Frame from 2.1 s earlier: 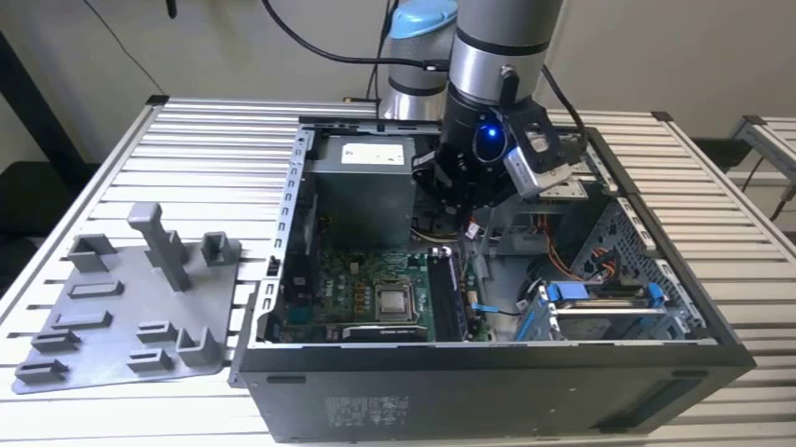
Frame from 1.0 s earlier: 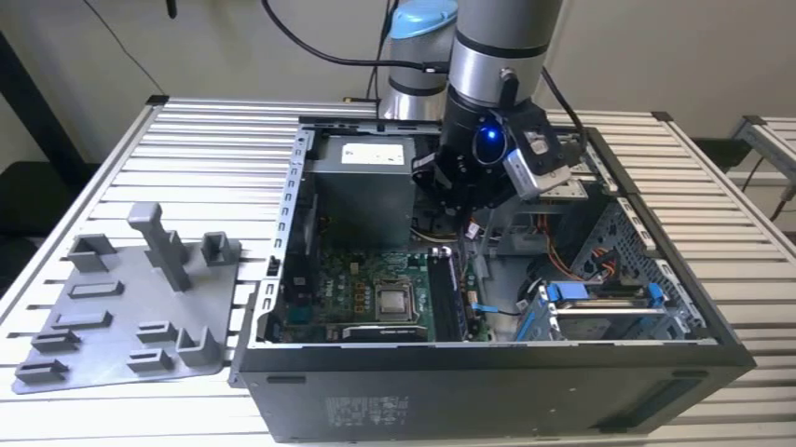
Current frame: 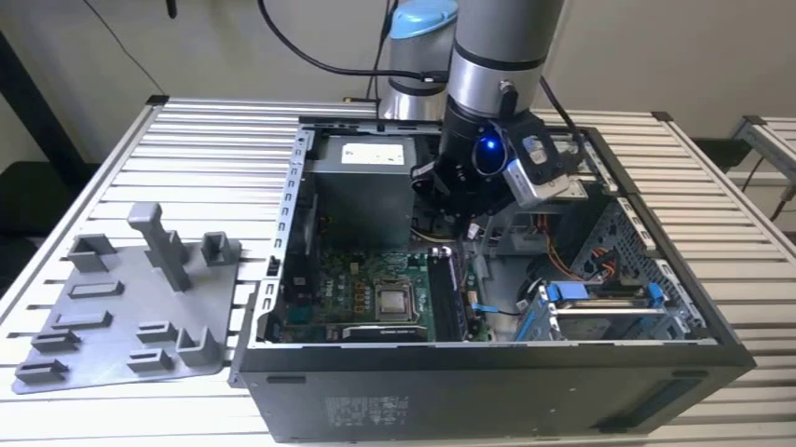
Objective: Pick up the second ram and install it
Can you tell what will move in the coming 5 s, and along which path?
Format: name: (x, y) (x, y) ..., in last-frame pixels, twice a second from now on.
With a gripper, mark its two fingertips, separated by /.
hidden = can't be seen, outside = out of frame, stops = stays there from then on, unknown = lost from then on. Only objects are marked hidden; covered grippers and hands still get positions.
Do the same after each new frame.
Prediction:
dark RAM stick: (465, 247) (464, 252) (464, 257) (462, 262) (460, 267) (458, 272) (456, 278) (455, 282) (454, 284) stops
gripper: (461, 232)/(458, 232) (461, 237)/(457, 237) (461, 241)/(458, 241) (458, 246)/(455, 246) (457, 251)/(453, 251) (456, 257)/(452, 257) (455, 261)/(451, 261) (453, 265)/(450, 265) stops

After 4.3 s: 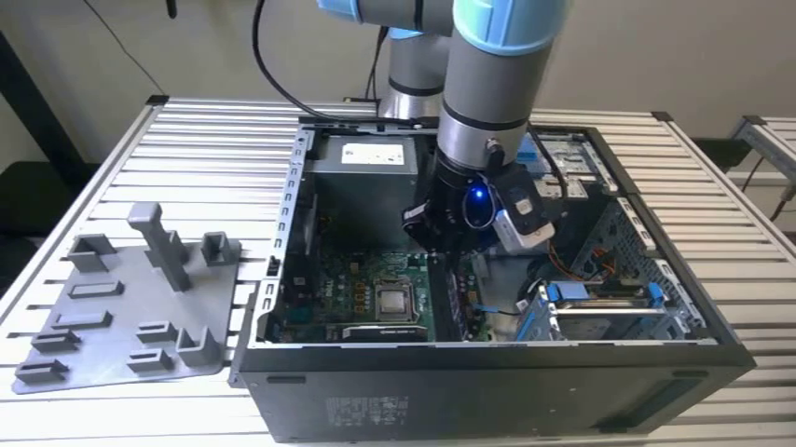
gripper: (452, 266)/(449, 266) (451, 269)/(447, 269) (449, 272)/(446, 272) (447, 274)/(444, 274) (447, 277)/(443, 277) (446, 279)/(443, 279) stops

